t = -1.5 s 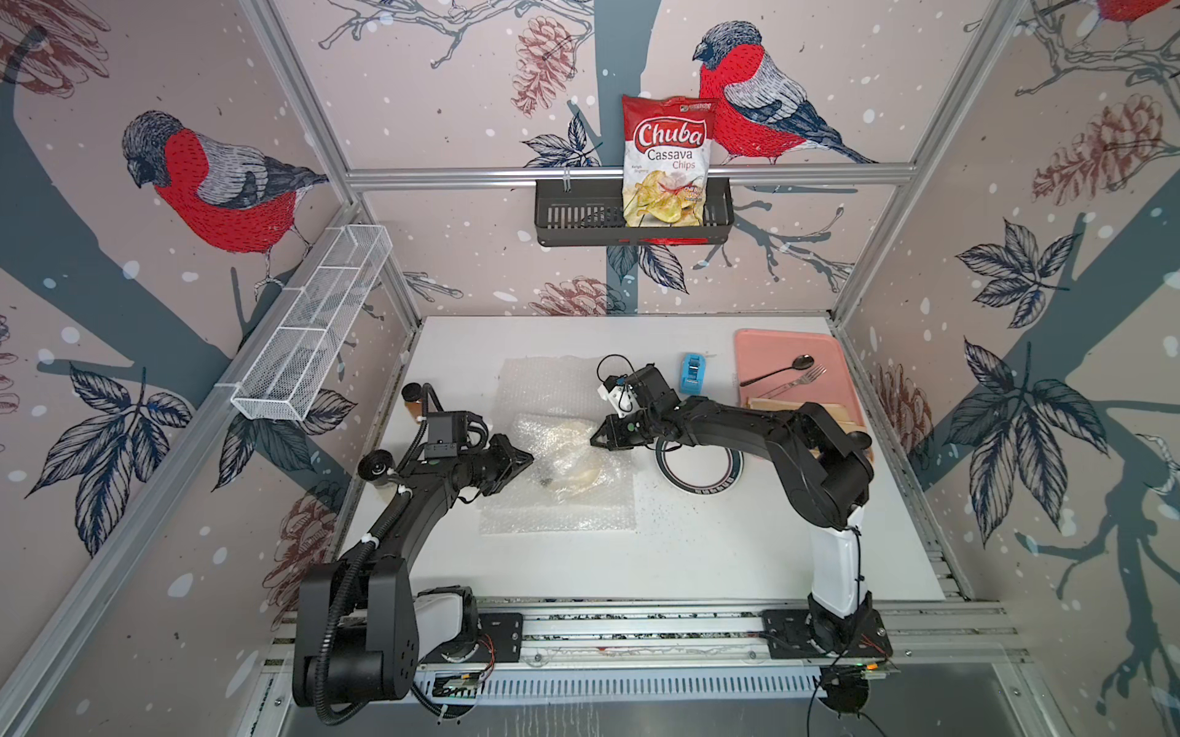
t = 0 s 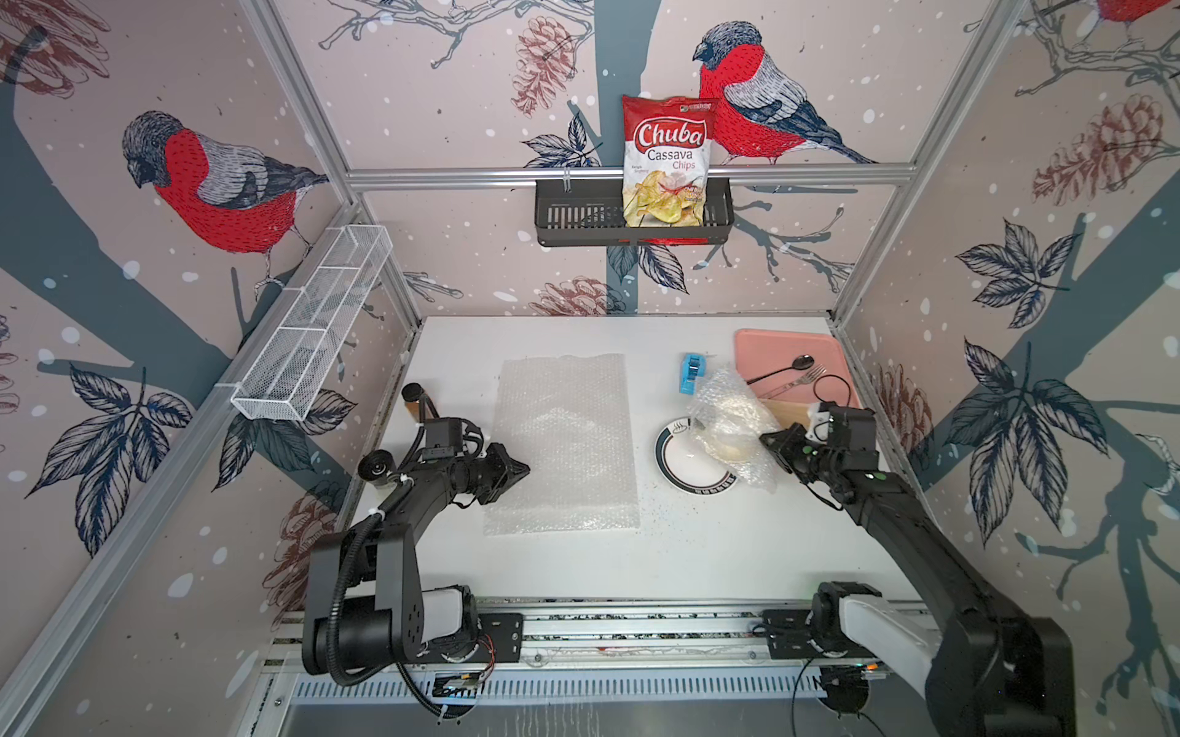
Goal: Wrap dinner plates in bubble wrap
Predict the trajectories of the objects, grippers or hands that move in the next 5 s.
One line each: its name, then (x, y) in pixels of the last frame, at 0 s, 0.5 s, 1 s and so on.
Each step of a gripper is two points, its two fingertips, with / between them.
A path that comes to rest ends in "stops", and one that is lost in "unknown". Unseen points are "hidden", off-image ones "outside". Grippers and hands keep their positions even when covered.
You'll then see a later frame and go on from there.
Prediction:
bubble-wrapped cream plate: (732, 424) (794, 453) (803, 487) (800, 498) stops
white plate with dark green rim: (699, 455) (699, 455) (699, 455) (699, 455) (699, 455) (697, 455) (692, 454) (688, 452) (646, 431) (600, 433) (559, 444)
robot's left gripper: (527, 469)/(528, 468) (546, 461)/(546, 460) (548, 459)/(548, 458) (555, 447)/(556, 446) (607, 450)/(612, 446) (646, 450)/(658, 443) (653, 451)/(658, 448) (655, 443)/(656, 443) (617, 429)/(618, 429) (532, 441)/(533, 440) (526, 457)/(529, 454)
robot's right gripper: (763, 437)/(764, 439) (832, 474)/(833, 477) (823, 512)/(828, 529) (850, 494)/(857, 518) (772, 436)/(789, 451) (730, 436)/(746, 446) (716, 438)/(730, 446) (721, 433)/(736, 441) (732, 423)/(746, 431) (716, 414)/(729, 422) (707, 414)/(720, 421)

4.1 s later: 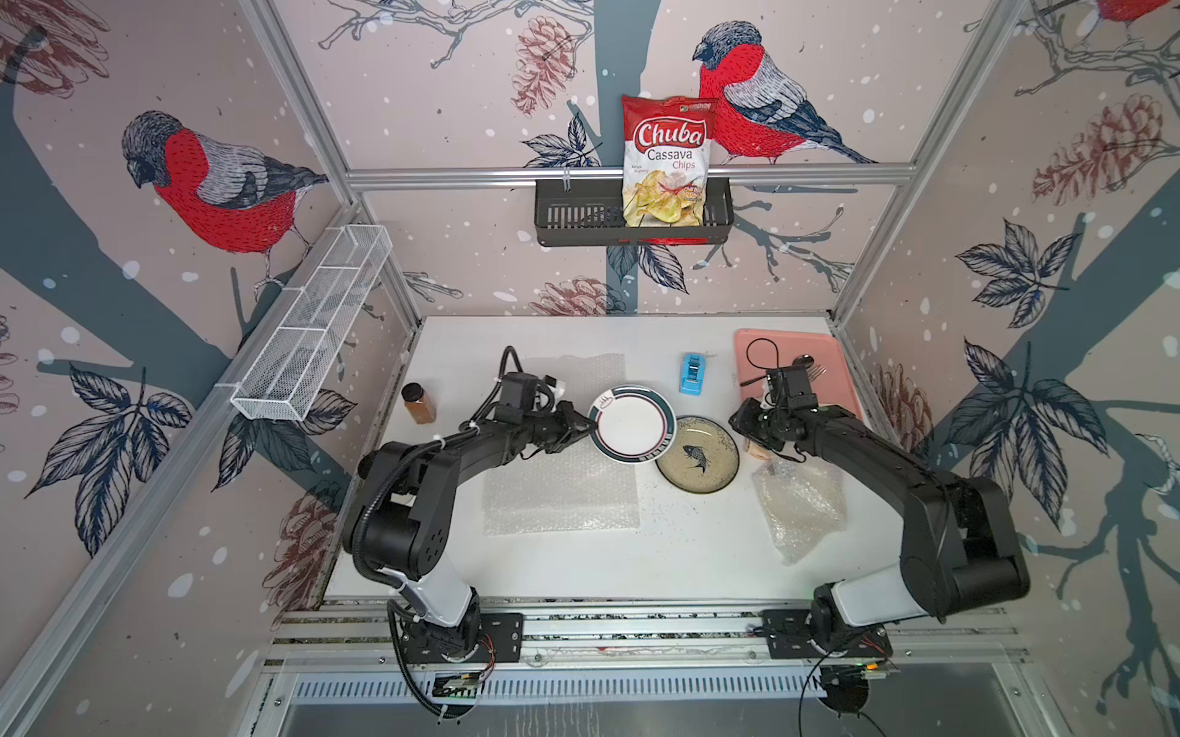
white plate with dark green rim: (632, 424) (591, 435) (558, 444) stops
robot's left gripper: (596, 426)/(597, 426) (530, 444)/(530, 443) (522, 466)/(531, 455) (485, 492)/(504, 470) (479, 505)/(497, 485) (492, 482)/(501, 473) (506, 466)/(507, 464) (536, 438)/(536, 438) (546, 444)/(557, 428) (550, 441)/(564, 420) (551, 441)/(565, 420)
robot's right gripper: (730, 421)/(744, 429) (713, 414)/(726, 422) (704, 411)/(718, 419) (681, 405)/(695, 411) (671, 407)/(684, 412) (667, 406)/(680, 412) (662, 407)/(675, 413) (654, 410)/(668, 414) (639, 418)/(654, 421) (620, 483)/(638, 480) (613, 488)/(626, 488)

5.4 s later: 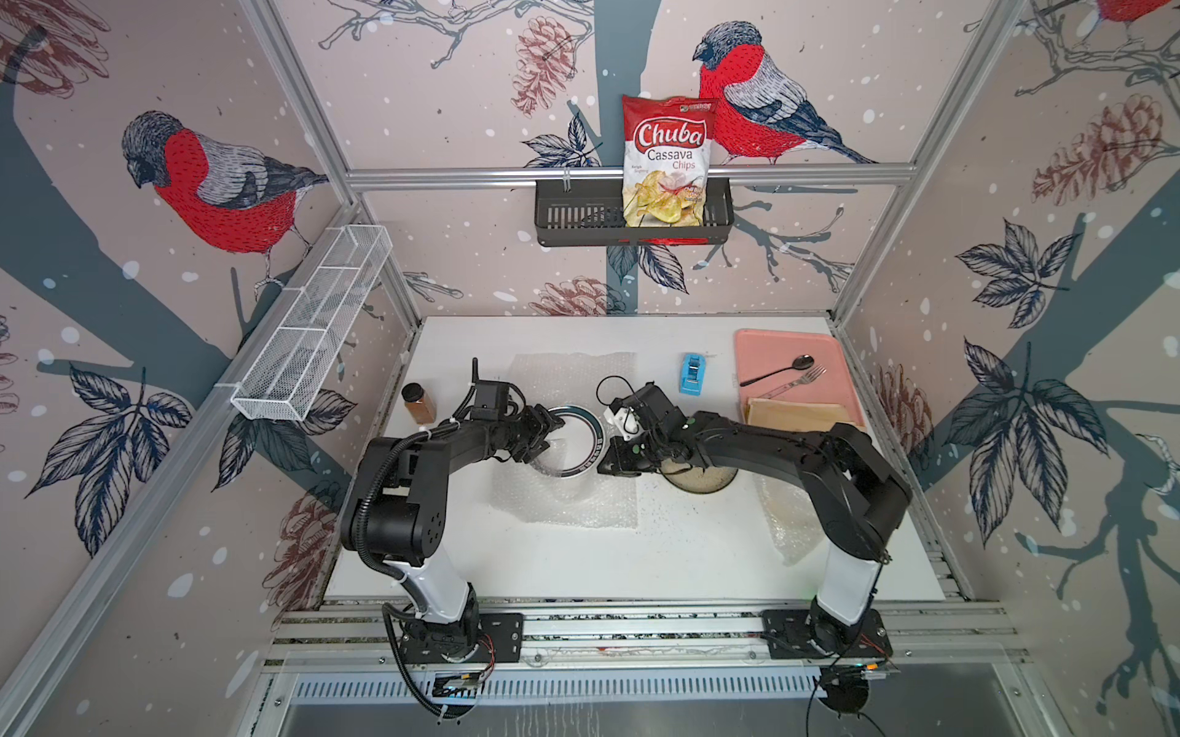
robot's right gripper: (598, 470)/(600, 470) (564, 445)/(565, 445) (562, 434)/(564, 435) (560, 428)/(571, 434) (561, 423)/(573, 432) (559, 416)/(569, 427) (571, 397)/(581, 407) (601, 376)/(614, 383) (585, 367)/(595, 373) (577, 347)/(577, 347) (571, 386)/(571, 386)

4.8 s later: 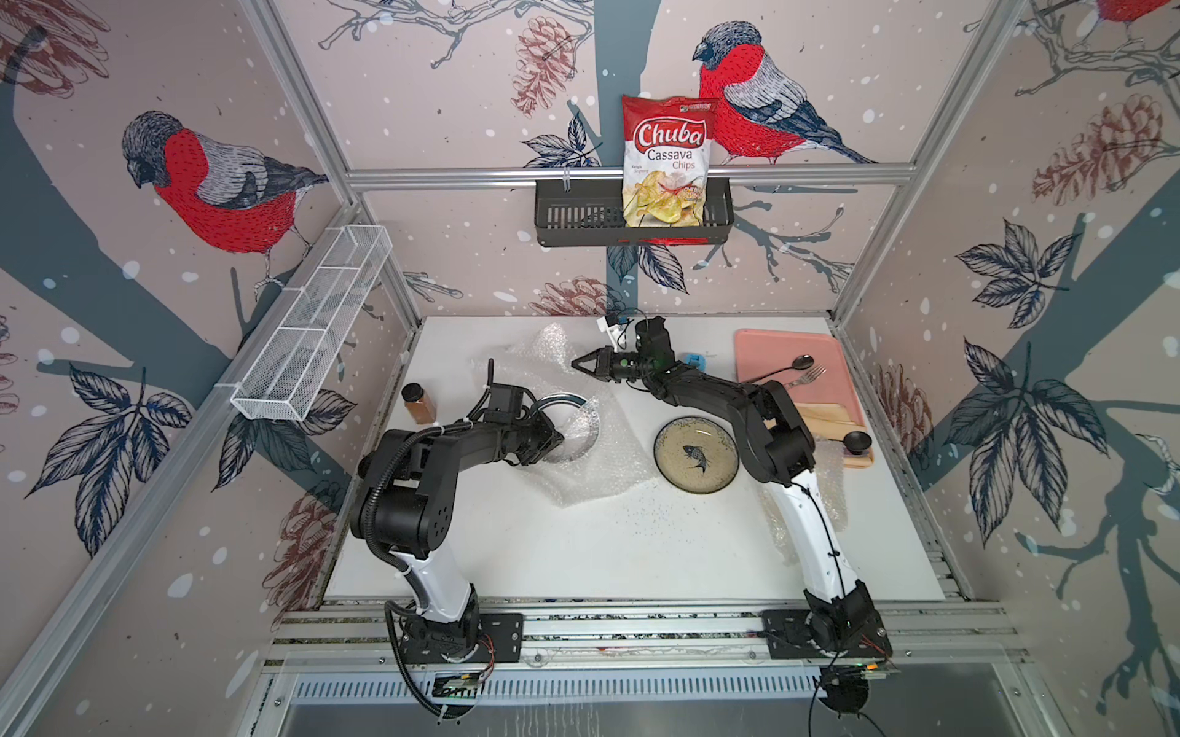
clear bubble wrap sheet: (572, 420) (569, 432) stops
robot's left gripper: (559, 443)/(561, 441) (557, 446)/(559, 444) (548, 449)/(552, 444) (528, 425)/(545, 403) (541, 420)/(555, 403) (545, 455)/(550, 450) (547, 453)/(551, 448) (533, 446)/(550, 426) (472, 426)/(488, 401) (469, 406)/(480, 389) (486, 392)/(486, 392)
robot's right gripper: (572, 364)/(573, 364) (572, 422)/(572, 422) (565, 435)/(565, 435) (564, 437)/(565, 437) (563, 436)/(563, 436) (572, 439)/(577, 439) (556, 443)/(558, 443) (560, 457)/(561, 457) stops

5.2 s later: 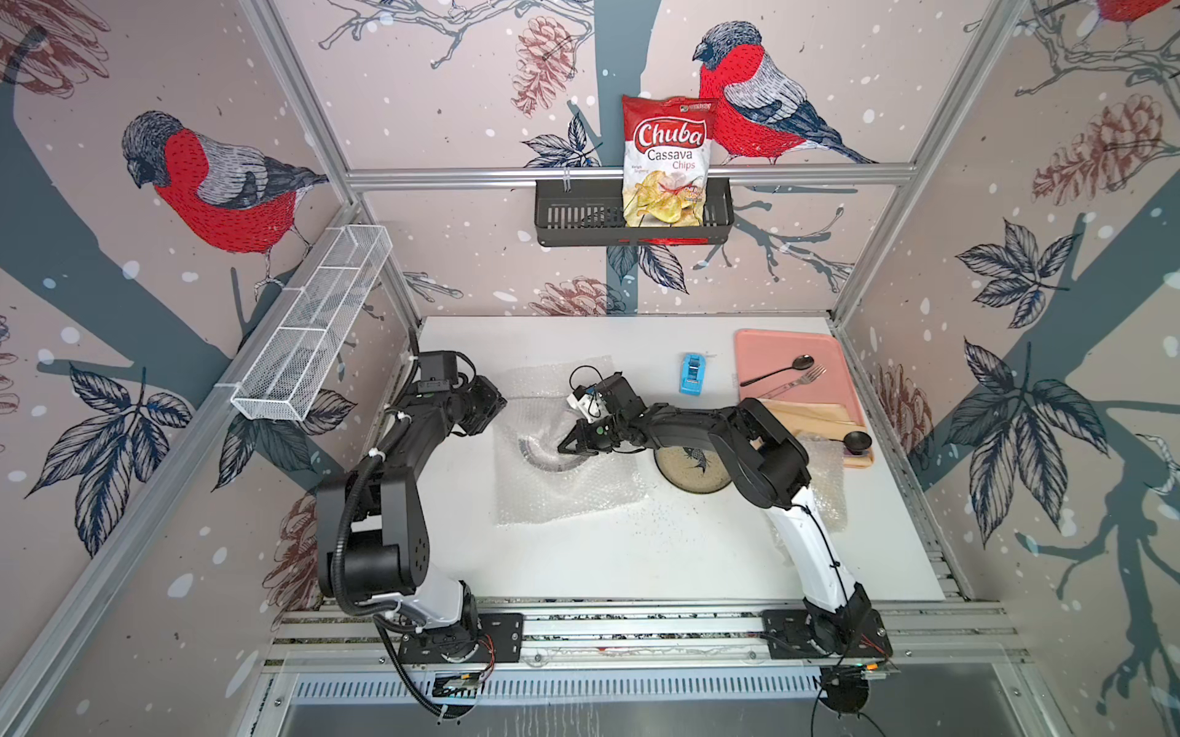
robot's left gripper: (504, 401)/(504, 401) (549, 432)/(549, 432) (567, 448)/(567, 448) (563, 465)/(563, 465) (563, 464)/(563, 464) (563, 462)/(563, 462) (544, 451)/(553, 439) (542, 433)/(548, 425) (548, 448)/(549, 447) (544, 455)/(544, 455) (541, 457)/(541, 457)
robot's right gripper: (561, 452)/(561, 452) (558, 451)/(559, 451) (558, 450)/(558, 450) (574, 441)/(574, 442) (565, 422)/(568, 422) (561, 455)/(563, 455) (558, 460)/(559, 460) (558, 460)/(558, 460) (558, 458)/(558, 458) (572, 454)/(574, 455) (629, 399)/(634, 401)

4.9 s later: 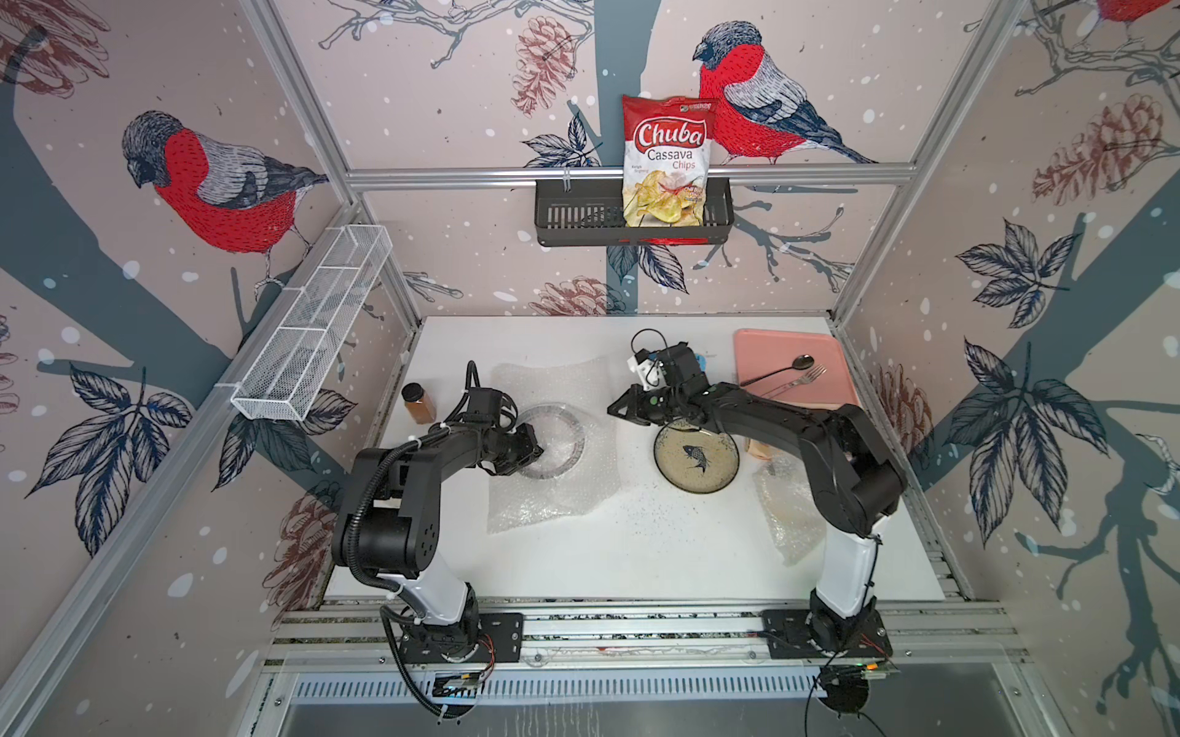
robot's right gripper: (609, 410)/(612, 411) (700, 382)/(708, 388) (686, 365)/(696, 370) (691, 374)/(703, 378) (682, 371)/(696, 375) (688, 374)/(691, 375) (692, 372)/(692, 372) (688, 369)/(689, 370) (690, 373)/(699, 376) (685, 372)/(692, 375) (688, 374)/(688, 374)

